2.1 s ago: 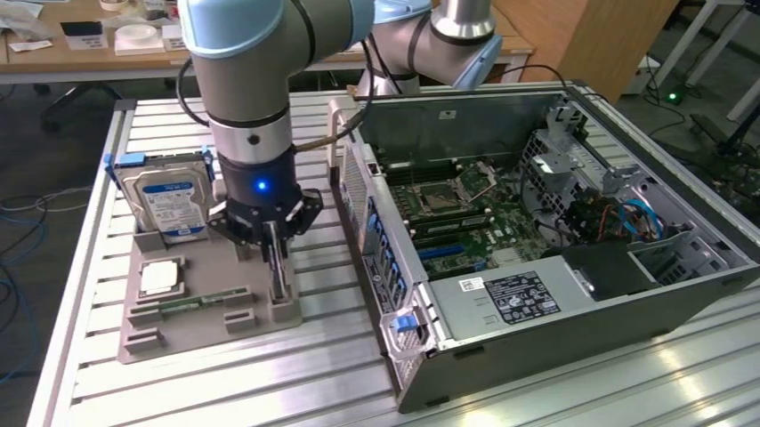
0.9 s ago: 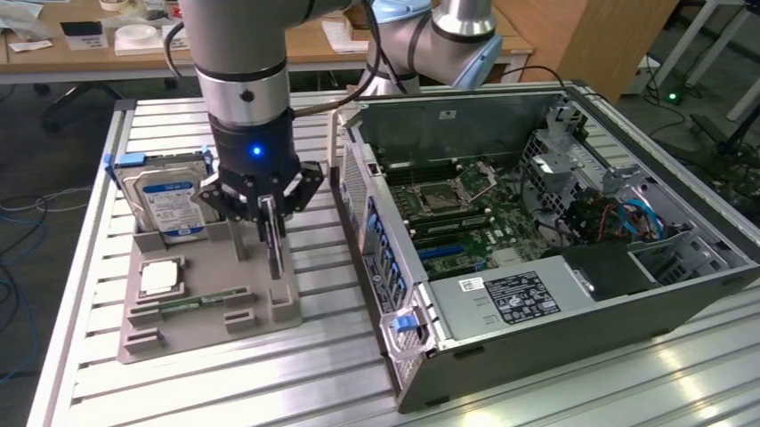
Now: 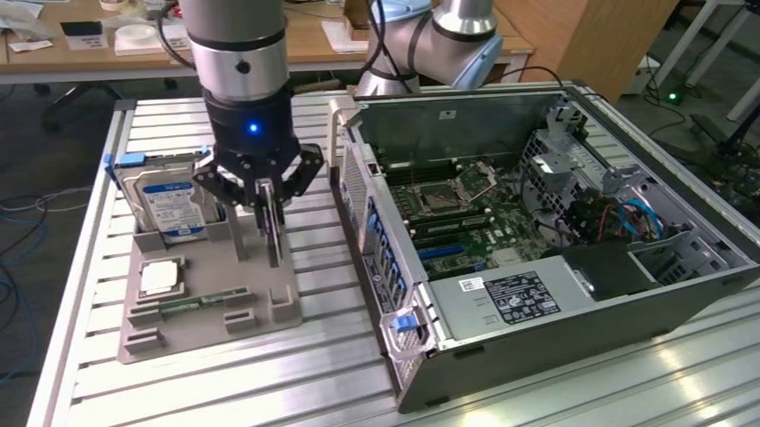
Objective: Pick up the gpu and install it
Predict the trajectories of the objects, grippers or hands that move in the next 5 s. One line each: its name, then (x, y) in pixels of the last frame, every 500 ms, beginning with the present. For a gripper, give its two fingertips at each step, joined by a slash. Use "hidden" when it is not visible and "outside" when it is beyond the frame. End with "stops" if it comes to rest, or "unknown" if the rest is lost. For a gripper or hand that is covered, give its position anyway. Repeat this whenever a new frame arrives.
graphics card: (270, 221) (268, 210) (266, 199) (265, 190) (264, 179) (262, 168) (261, 158) (260, 147) (257, 137) (256, 128) (255, 121)
black two-finger gripper: (260, 228)/(283, 224) (258, 217)/(281, 213) (256, 207)/(280, 203) (254, 198)/(279, 195) (253, 189)/(278, 186) (251, 179)/(277, 176) (250, 170)/(276, 167) (248, 161)/(275, 157) (246, 151)/(274, 147) (245, 143)/(273, 140) (244, 137)/(272, 133)

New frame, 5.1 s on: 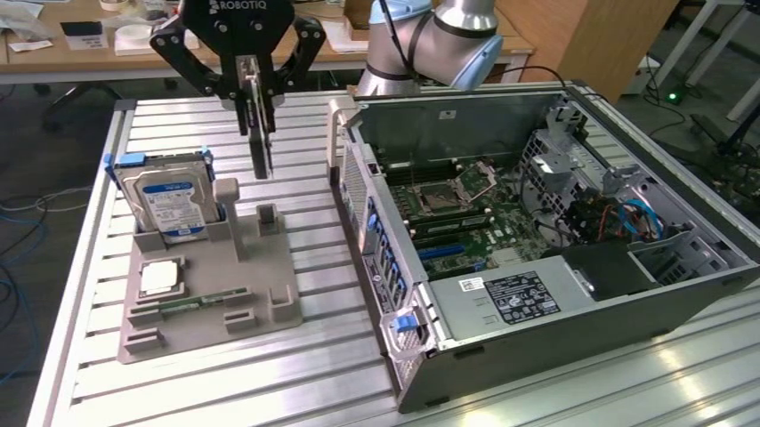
graphics card: (255, 120) (262, 119) (273, 118) (290, 117) (303, 117) (315, 116) (328, 115) (341, 115) (352, 115) (363, 115) (375, 115)
black two-finger gripper: (243, 135)/(272, 132) (250, 134)/(278, 131) (261, 133)/(288, 130) (277, 132)/(304, 128) (289, 131)/(316, 127) (301, 130)/(328, 126) (313, 129)/(340, 125) (325, 128)/(351, 124) (336, 127)/(362, 123) (347, 126)/(373, 123) (358, 125)/(383, 122)

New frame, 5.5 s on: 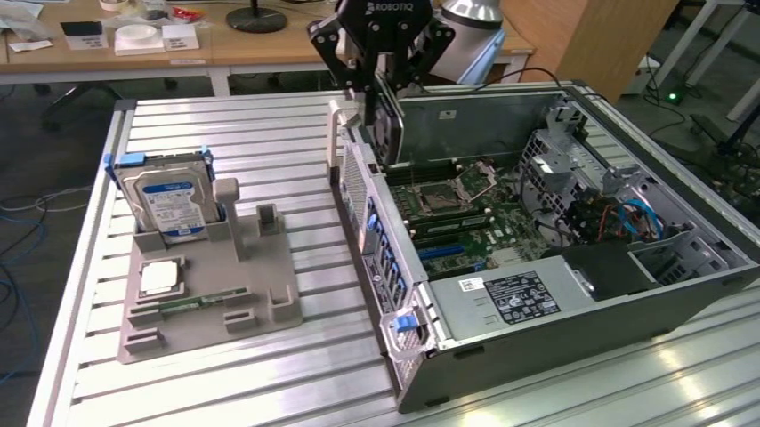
graphics card: (386, 115) (398, 114) (410, 114) (422, 113) (433, 112) (445, 111) (455, 110) (465, 110) (477, 109) (486, 108) (496, 107)
black two-finger gripper: (369, 125)/(394, 121) (381, 124)/(406, 120) (392, 123)/(417, 120) (403, 122)/(428, 119) (415, 121)/(439, 118) (427, 121)/(451, 117) (437, 120)/(461, 116) (447, 119)/(470, 116) (459, 119)/(481, 115) (469, 118)/(491, 115) (480, 117)/(502, 114)

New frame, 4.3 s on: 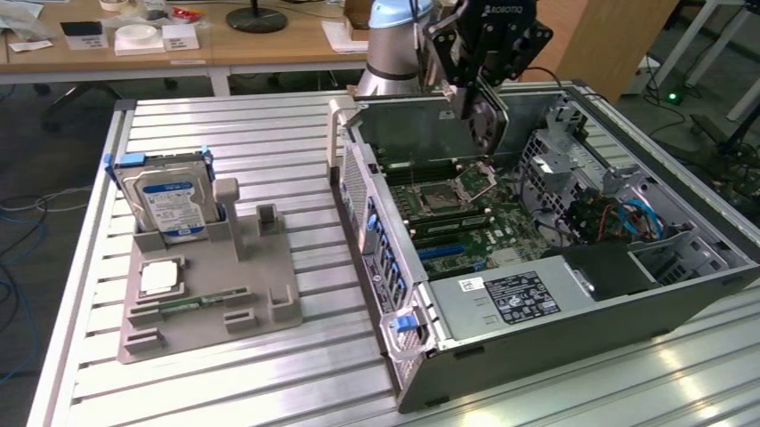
graphics card: (482, 108) (492, 107) (501, 106) (509, 106) (517, 105) (524, 105) stops
black two-finger gripper: (464, 119)/(487, 115) (475, 118)/(498, 114) (486, 117)/(508, 113) (495, 116)/(518, 113) (504, 116)/(526, 112) (513, 115)/(535, 112) (520, 115)/(541, 111) stops

